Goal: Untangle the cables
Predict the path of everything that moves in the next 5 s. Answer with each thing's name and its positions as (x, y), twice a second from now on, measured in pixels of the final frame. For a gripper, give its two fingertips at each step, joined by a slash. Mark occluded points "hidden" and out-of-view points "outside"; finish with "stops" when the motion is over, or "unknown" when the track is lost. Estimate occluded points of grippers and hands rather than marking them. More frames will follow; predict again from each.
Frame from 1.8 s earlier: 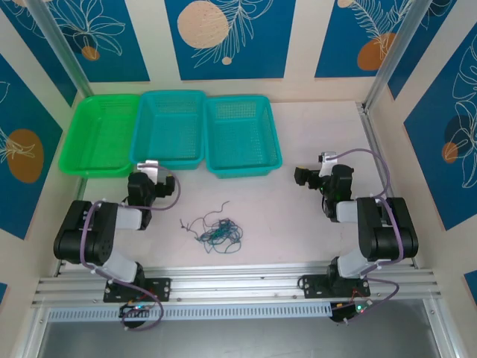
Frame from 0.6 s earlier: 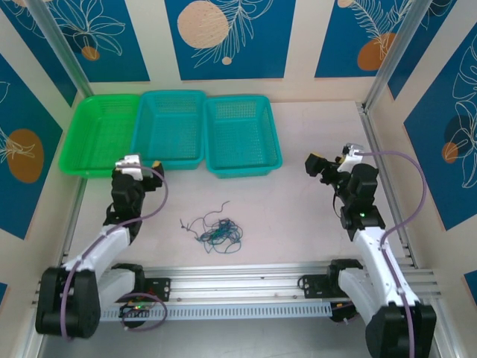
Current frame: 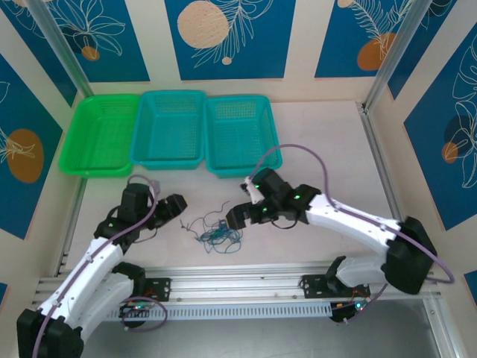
black cable: (214, 225) (214, 225) (212, 228) (227, 204) (240, 197) (241, 216) (238, 218) (237, 217) (242, 216) (239, 202) (223, 188)
black cable: (217, 233) (217, 233) (215, 237) (245, 223) (268, 221) (262, 215) (253, 213) (251, 210) (259, 211) (278, 213) (287, 208)
blue cable: (221, 233) (221, 234) (218, 237) (251, 224) (274, 217) (265, 207) (253, 202) (252, 200) (262, 203) (281, 203) (287, 197)
green cable: (225, 236) (225, 237) (223, 240) (254, 227) (277, 222) (270, 214) (259, 210) (258, 207) (266, 209) (284, 208) (290, 201)
robot's left gripper: (174, 211)/(185, 203) (185, 225)/(195, 225) (195, 223)/(195, 223) (170, 197)/(170, 197) (181, 198)/(181, 198) (187, 201)/(202, 205) (216, 201)/(230, 213) (239, 202)/(250, 218) (253, 201)/(253, 201) (212, 186)/(212, 186) (196, 178)/(196, 178)
robot's right gripper: (231, 221)/(252, 214) (210, 231)/(233, 221) (214, 228)/(225, 223) (258, 212)/(266, 213) (281, 209)/(282, 209) (268, 200)/(269, 199) (255, 192)/(256, 192) (254, 188)/(255, 188) (257, 185)/(257, 185) (287, 199)/(290, 201) (287, 196)/(303, 206)

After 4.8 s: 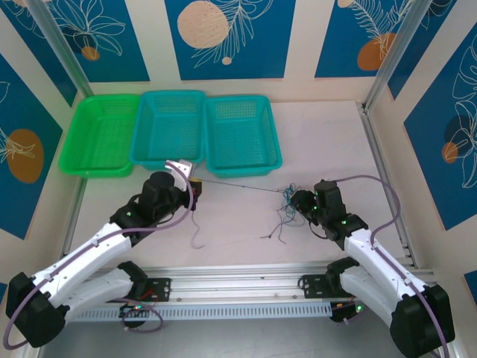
black cable: (230, 188) (214, 188) (199, 189) (186, 190) (186, 193) (186, 196) (185, 200) (194, 202) (205, 200) (209, 200) (210, 201)
black cable: (288, 212) (285, 202) (282, 193) (278, 186) (264, 191) (251, 196) (268, 194) (284, 191) (279, 189) (272, 189) (268, 191)
blue cable: (291, 200) (283, 193) (275, 186) (266, 182) (257, 190) (247, 198) (264, 199) (279, 196) (273, 194) (266, 193) (262, 194)
green cable: (293, 204) (286, 196) (279, 187) (271, 182) (260, 191) (249, 200) (268, 200) (284, 196) (280, 193) (273, 193) (268, 194)
robot's left gripper: (199, 180)/(199, 180) (198, 189)/(198, 189) (191, 186)/(191, 186) (150, 189)/(150, 189) (165, 198)/(165, 198) (166, 198)/(166, 198) (153, 203)/(153, 203) (157, 203)/(157, 203) (173, 197)/(192, 199) (227, 189)/(240, 210) (237, 181)/(237, 182)
robot's right gripper: (296, 197)/(302, 203) (259, 202)/(280, 204) (263, 201)/(278, 202) (315, 190)/(321, 195) (276, 194)/(296, 199) (245, 197)/(263, 197) (270, 196)/(270, 196) (309, 186)/(310, 187) (287, 180)/(288, 180) (278, 179)/(279, 179) (277, 180)/(278, 180)

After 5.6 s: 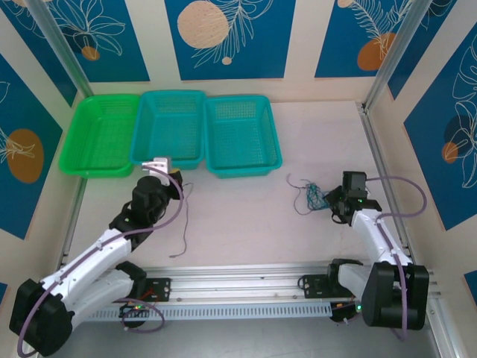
black cable: (186, 209) (197, 178) (208, 147) (218, 116) (236, 133) (236, 128) stops
black cable: (306, 197) (300, 199) (293, 201) (286, 204) (286, 204) (288, 204) (285, 205) (272, 207) (259, 210) (263, 208) (267, 206)
blue cable: (315, 198) (306, 198) (296, 199) (287, 200) (287, 200) (288, 202) (287, 205) (274, 206) (261, 208) (264, 199) (273, 194)
green cable: (317, 198) (309, 199) (300, 199) (291, 200) (291, 200) (293, 202) (291, 205) (278, 206) (266, 207) (270, 200) (278, 197)
robot's left gripper: (177, 170)/(178, 170) (189, 149)/(189, 149) (202, 45)/(202, 45) (231, 20)/(232, 20) (238, 67)/(239, 67) (226, 83)/(251, 87) (251, 91)/(276, 104) (212, 138)/(235, 157) (215, 197)/(230, 213) (247, 217)/(255, 238) (275, 210)/(287, 232)
robot's right gripper: (334, 201)/(334, 202) (312, 195)/(313, 195) (303, 197)/(304, 198) (304, 197)/(305, 197) (305, 196)/(306, 197) (305, 199)/(306, 200) (302, 201)/(303, 202) (286, 209)/(287, 209) (272, 203)/(273, 204) (280, 196)/(280, 197) (284, 195)/(285, 196)

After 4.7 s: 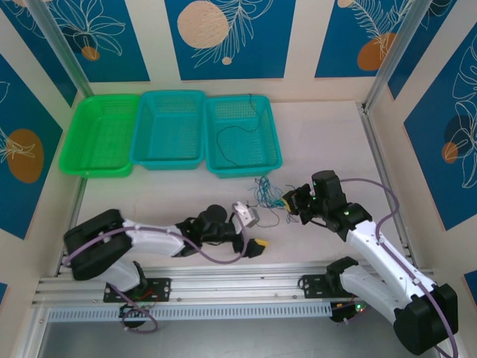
black cable: (267, 207) (267, 205) (268, 203) (267, 201) (262, 201) (258, 202) (255, 204) (256, 207) (261, 210) (266, 213) (267, 213)
blue cable: (267, 194) (276, 195) (286, 196) (295, 198) (301, 210) (306, 214) (312, 215) (308, 213) (300, 208) (291, 204) (290, 203)
green cable: (273, 196) (282, 198) (291, 199) (300, 203) (305, 212) (310, 215) (315, 216) (312, 214) (303, 209) (294, 205) (293, 204)
robot's left gripper: (258, 221)/(268, 243) (280, 207)/(290, 223) (263, 208)/(263, 208) (209, 186)/(209, 186) (196, 189)/(196, 189) (191, 189)/(191, 189) (161, 192)/(161, 192) (168, 199)/(187, 202) (230, 193)/(243, 214) (239, 188)/(258, 203) (241, 198)/(253, 203)
robot's right gripper: (283, 199)/(283, 199) (286, 195)/(286, 196) (303, 194)/(303, 195) (320, 203)/(322, 207) (317, 194)/(328, 208) (289, 210)/(310, 218) (321, 206)/(328, 214) (301, 195)/(302, 195) (287, 192)/(288, 192) stops

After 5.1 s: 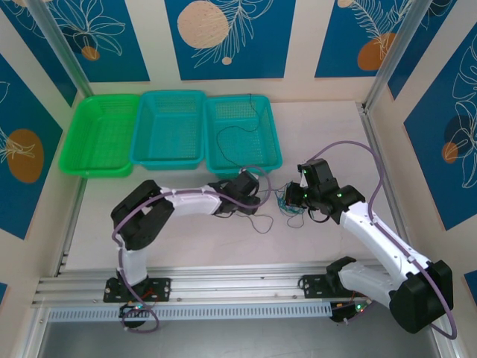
black cable: (267, 213) (268, 213) (269, 213) (261, 214) (252, 214) (242, 211) (231, 208) (232, 205) (241, 202) (241, 204) (239, 211)
blue cable: (290, 203) (291, 204) (291, 205) (306, 209) (320, 213) (315, 214) (306, 215) (294, 210) (279, 201) (260, 197) (254, 199)
green cable: (293, 204) (293, 205) (294, 206) (309, 212) (324, 217) (320, 218) (311, 218) (299, 213) (283, 205) (265, 200) (259, 200)
robot's left gripper: (241, 198)/(254, 203) (246, 200)/(263, 208) (263, 206)/(276, 220) (242, 216)/(242, 216) (189, 204)/(189, 204) (182, 209)/(182, 209) (164, 202)/(164, 202) (151, 204)/(151, 204) (184, 195)/(199, 203) (224, 190)/(233, 215) (243, 185)/(245, 204)
robot's right gripper: (288, 194)/(289, 195) (289, 194)/(289, 195) (290, 195)/(291, 195) (323, 192)/(324, 192) (327, 198)/(334, 207) (283, 189)/(308, 191) (264, 218)/(286, 206) (285, 206)/(286, 205) (270, 191)/(271, 191) (261, 197)/(261, 197) (253, 202)/(253, 201)

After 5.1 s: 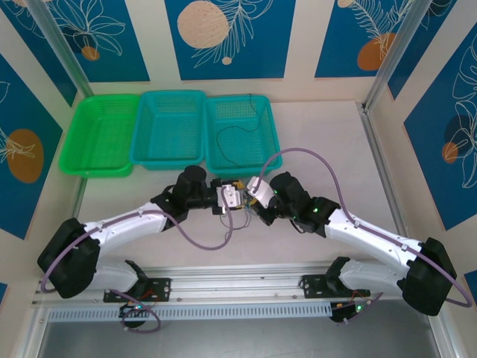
black cable: (238, 213) (256, 211) (273, 210) (291, 209) (262, 210) (254, 214) (254, 214) (286, 208) (301, 205) (291, 206) (281, 207)
blue cable: (253, 199) (267, 198) (280, 197) (294, 196) (258, 200) (250, 206) (250, 207) (251, 203) (249, 203) (242, 208) (236, 213)
green cable: (259, 201) (273, 198) (287, 195) (302, 192) (265, 201) (258, 210) (258, 211) (286, 203) (298, 200) (285, 203) (272, 206)
robot's left gripper: (245, 189)/(246, 200) (247, 195)/(247, 195) (226, 189)/(226, 189) (190, 172)/(190, 172) (229, 175)/(236, 196) (239, 182)/(241, 196) (235, 197)/(235, 197) (214, 177)/(214, 177) (193, 186)/(193, 186) (202, 194)/(202, 194) (198, 197)/(198, 197)
robot's right gripper: (252, 202)/(253, 201) (247, 200)/(252, 194) (263, 189)/(265, 189) (311, 200)/(311, 200) (275, 192)/(275, 191) (267, 198)/(267, 197) (267, 197)/(267, 196) (308, 193)/(308, 193) (321, 201)/(321, 201) (285, 201)/(303, 208) (264, 203)/(282, 210)

